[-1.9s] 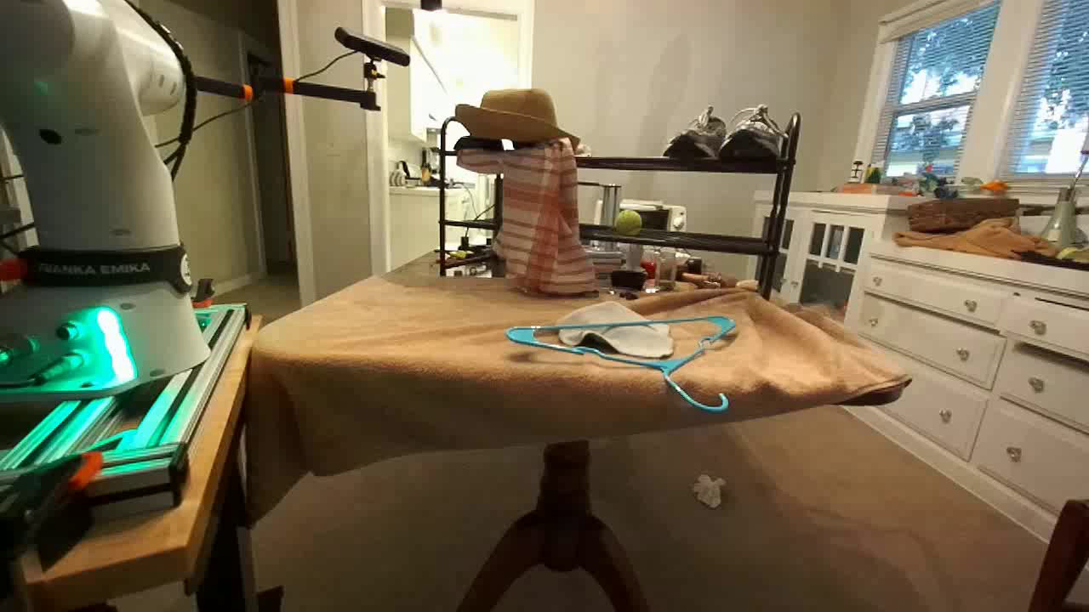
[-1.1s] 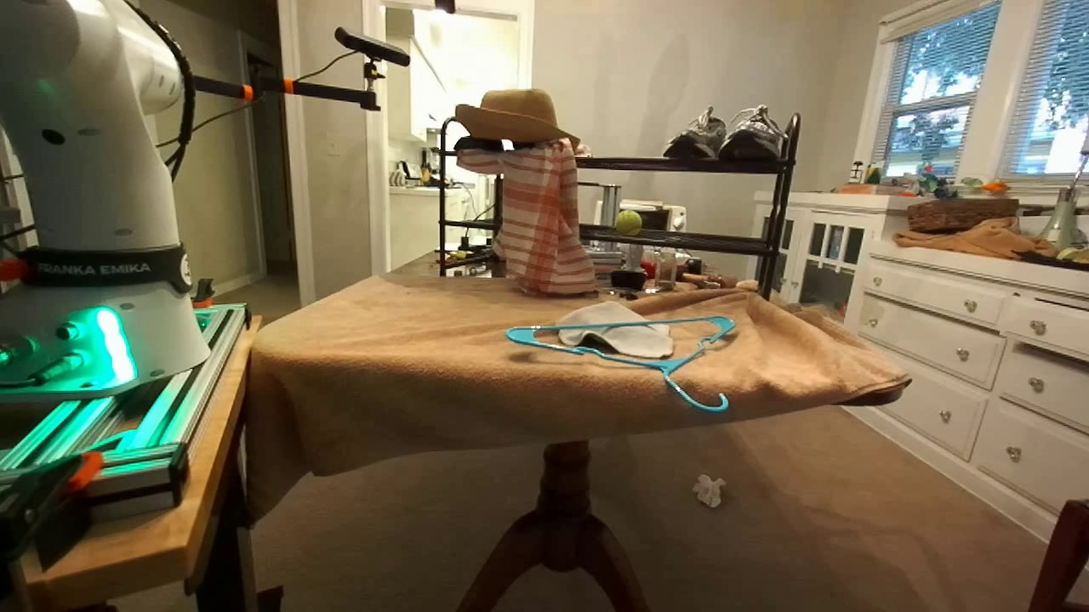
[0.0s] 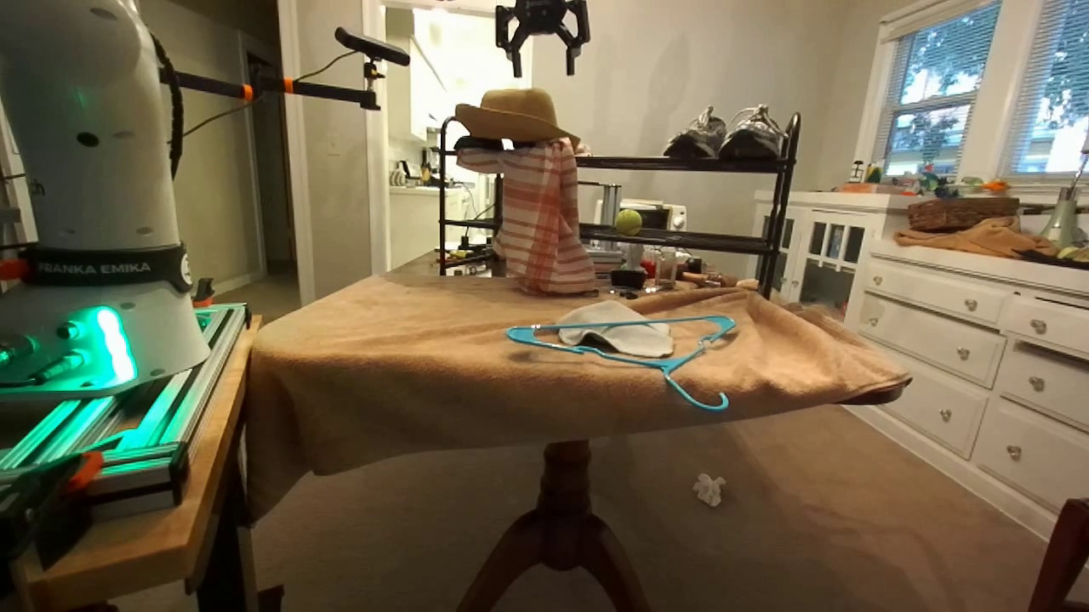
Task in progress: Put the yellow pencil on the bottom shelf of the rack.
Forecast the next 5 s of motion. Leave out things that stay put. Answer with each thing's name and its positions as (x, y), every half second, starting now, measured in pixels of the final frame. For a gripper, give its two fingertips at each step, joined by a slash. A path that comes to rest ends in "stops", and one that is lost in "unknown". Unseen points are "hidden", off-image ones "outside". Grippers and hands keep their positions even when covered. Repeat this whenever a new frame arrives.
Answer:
gripper: (570, 76)/(521, 80) (591, 94)/(546, 98) (614, 105)/(573, 111) (626, 115)/(586, 121) (627, 116)/(588, 122) (632, 134)/(594, 139) (636, 144)/(600, 149) (642, 148)/(607, 152) (638, 155)/(612, 157) (636, 158)/(612, 159) (639, 159)/(620, 160)

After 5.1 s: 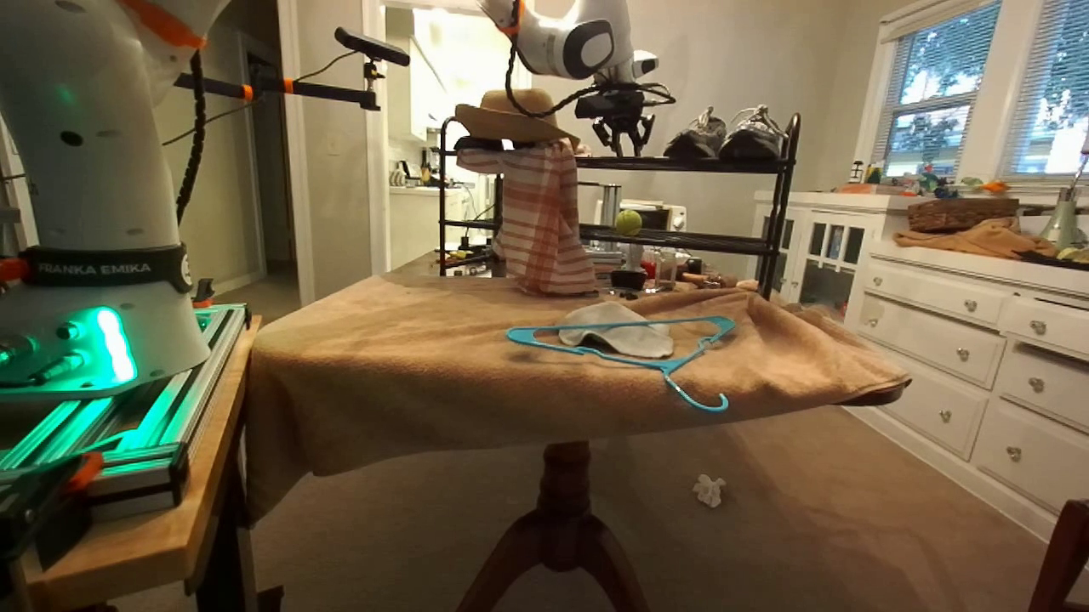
yellow pencil: (624, 156) (624, 156) (627, 144) (620, 107) (617, 96) (608, 130) (599, 164) (601, 186) (618, 194) (623, 199) (621, 226)
gripper: (638, 160)/(621, 161) (627, 161)/(624, 161) (631, 145)/(628, 145) (621, 102)/(618, 101) (618, 95)/(614, 95) (597, 124)/(592, 124) (586, 167)/(581, 167) (602, 195)/(598, 196) (623, 197)/(620, 197) (624, 198)/(620, 199) (622, 226)/(619, 226)

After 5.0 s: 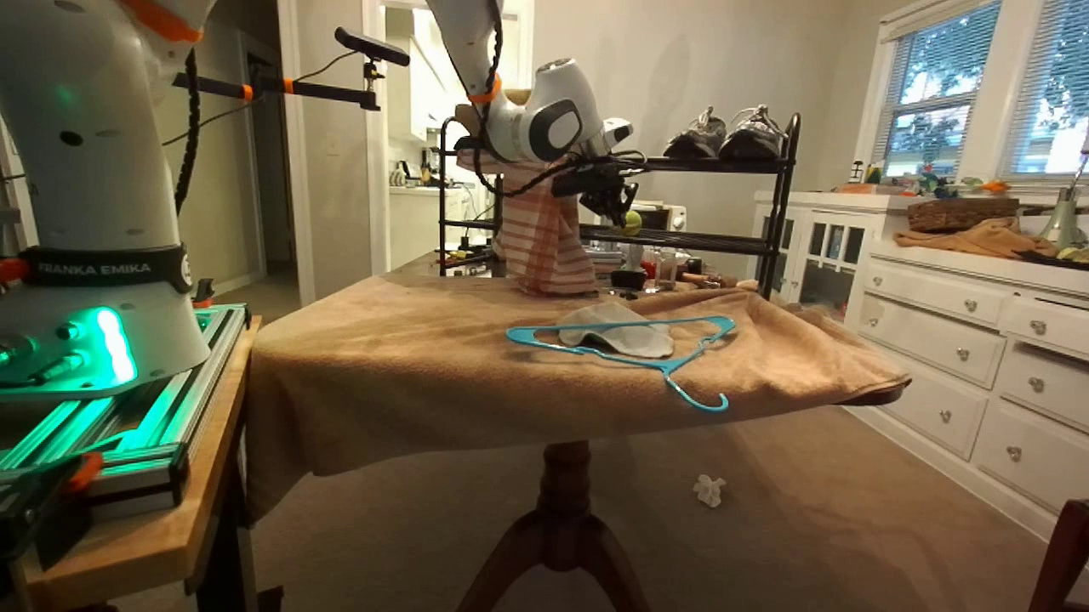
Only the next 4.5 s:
yellow pencil: (621, 226) (639, 220) (644, 221) (648, 225) stops
gripper: (622, 226)/(619, 226) (644, 223)/(641, 223) (644, 220)/(640, 221) (648, 224)/(644, 224) (653, 223)/(642, 225) (671, 212)/(639, 217) (680, 192)/(641, 199) (664, 167)/(623, 177) (648, 133)/(604, 144) (656, 80)/(605, 93)

